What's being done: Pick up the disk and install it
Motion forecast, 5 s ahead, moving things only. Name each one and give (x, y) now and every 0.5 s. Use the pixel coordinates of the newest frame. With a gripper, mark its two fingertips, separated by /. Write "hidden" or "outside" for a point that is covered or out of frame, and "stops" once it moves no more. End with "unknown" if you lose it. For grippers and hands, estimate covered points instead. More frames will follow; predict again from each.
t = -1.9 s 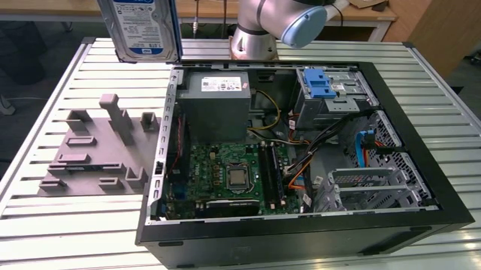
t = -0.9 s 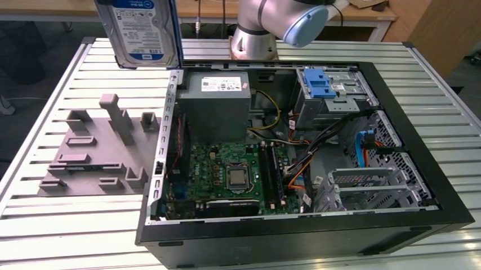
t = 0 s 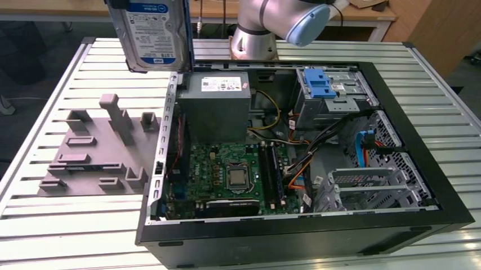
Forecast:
hard disk in blue caddy: (151, 31) (158, 31) (161, 31) (162, 31) (165, 31) (168, 31) (171, 31) (173, 31) (173, 31) stops
gripper: (128, 0)/(123, 9) (138, 1)/(133, 9) (140, 1)/(136, 10) (141, 1)/(137, 10) (144, 1)/(139, 10) (146, 1)/(142, 10) (149, 1)/(145, 10) (152, 1)/(148, 10) stops

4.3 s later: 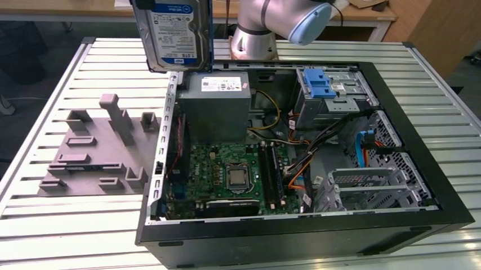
hard disk in blue caddy: (174, 31) (176, 31) (178, 31) (180, 33) (182, 35) (184, 37) (188, 39) (196, 39) (202, 39) stops
gripper: (153, 1)/(149, 10) (153, 1)/(149, 10) (157, 1)/(154, 10) (158, 3)/(155, 12) (157, 7)/(154, 16) (158, 9)/(155, 18) (166, 9)/(163, 18) (175, 9)/(173, 18) (182, 9)/(180, 19) stops

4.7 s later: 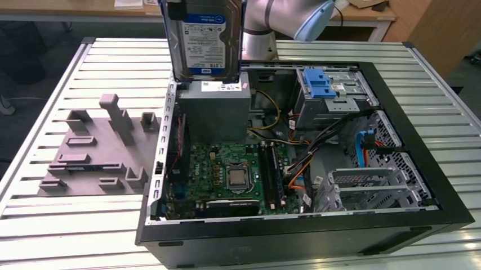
hard disk in blue caddy: (204, 40) (207, 41) (209, 42) (212, 42) (213, 42) (214, 42) (217, 42) (221, 43) (224, 47) (228, 52) (243, 54)
gripper: (183, 10)/(181, 20) (183, 12)/(181, 22) (189, 13)/(187, 22) (190, 13)/(188, 22) (190, 13)/(188, 22) (191, 13)/(189, 22) (196, 13)/(194, 22) (201, 13)/(199, 22) (202, 17)/(200, 27) (205, 23)/(204, 33) (221, 25)/(220, 35)

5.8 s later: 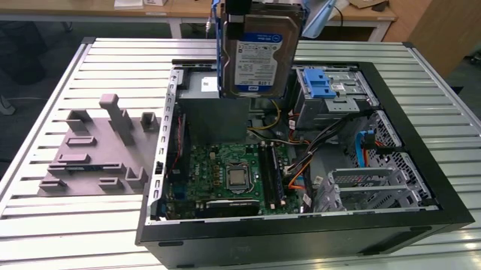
hard disk in blue caddy: (259, 57) (263, 59) (265, 61) (265, 62) (265, 63) (266, 63) (267, 68) (268, 74) (271, 84) (278, 90) (289, 94)
gripper: (236, 28)/(236, 38) (238, 31)/(239, 41) (241, 32)/(242, 43) (242, 32)/(243, 43) (242, 32)/(243, 43) (242, 34)/(243, 45) (243, 37)/(244, 48) (244, 45)/(245, 57) (245, 54)/(246, 67) (247, 62)/(249, 76) (263, 64)/(265, 78)

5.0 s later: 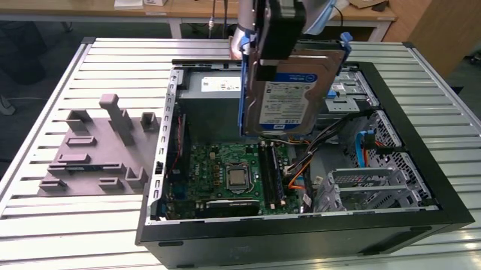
hard disk in blue caddy: (289, 94) (296, 97) (298, 104) (305, 109) (312, 113) (312, 114) (313, 115) (313, 116) (316, 122) (319, 127) (324, 129)
gripper: (263, 64)/(265, 78) (269, 66)/(272, 80) (271, 73)/(273, 88) (275, 81)/(278, 97) (285, 83)/(289, 99) (286, 83)/(289, 99) (286, 83)/(289, 99) (286, 84)/(290, 100) (288, 91)/(292, 108) (293, 96)/(297, 113) (300, 98)/(305, 115)

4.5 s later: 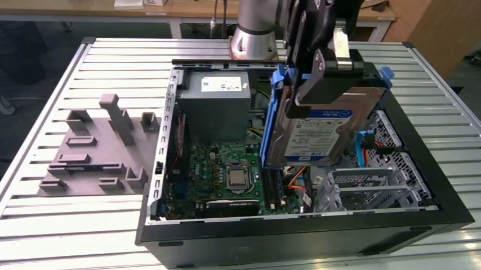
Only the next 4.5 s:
hard disk in blue caddy: (319, 127) (324, 129) (327, 130) (328, 131) (330, 134) (336, 138) (345, 139) (349, 140) stops
gripper: (293, 96)/(297, 113) (300, 98)/(305, 115) (301, 99)/(306, 116) (301, 99)/(306, 116) (302, 104)/(308, 122) (308, 107)/(314, 125) (320, 109)/(326, 127) (326, 110)/(333, 128) stops

